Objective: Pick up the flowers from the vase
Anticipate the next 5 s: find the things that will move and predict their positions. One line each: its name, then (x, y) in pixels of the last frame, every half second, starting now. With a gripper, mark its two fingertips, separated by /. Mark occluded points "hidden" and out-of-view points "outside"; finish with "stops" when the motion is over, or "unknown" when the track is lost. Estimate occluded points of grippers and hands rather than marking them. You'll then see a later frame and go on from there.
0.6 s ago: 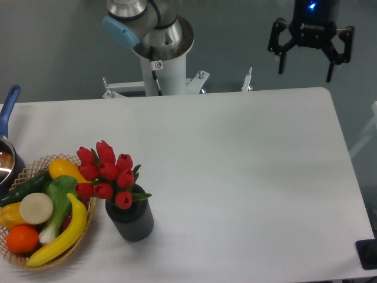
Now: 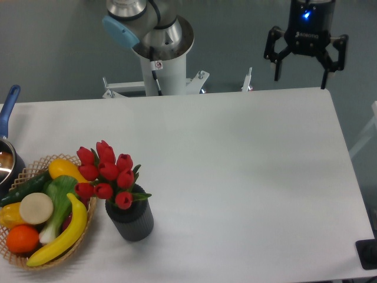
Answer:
gripper: (324, 86)/(281, 79) (303, 106)/(263, 96) (277, 122)/(241, 109) (237, 133)/(203, 116) (214, 145)/(183, 126) (184, 164)/(159, 141) (165, 173)/(141, 148) (154, 187)/(130, 159) (145, 197)/(123, 168) (141, 197)/(120, 168) (138, 199)/(118, 170)

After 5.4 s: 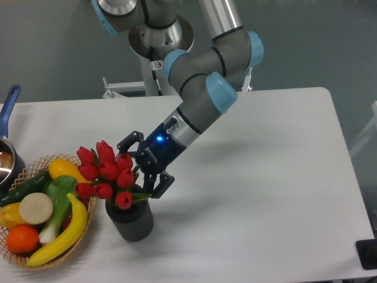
red tulip bouquet: (111, 178) (110, 179) (109, 182) (107, 187) (106, 185) (106, 176) (105, 163) (102, 148) (126, 134) (172, 123) (218, 111)
gripper: (133, 200)/(114, 170) (129, 200)/(113, 176) (126, 199)/(114, 182) (124, 198)/(114, 183) (121, 196)/(112, 181) (121, 190)/(112, 176) (120, 180)/(109, 165) (117, 167)/(104, 152) (107, 151)/(93, 135) (116, 143)/(101, 128) (217, 131)/(197, 120)

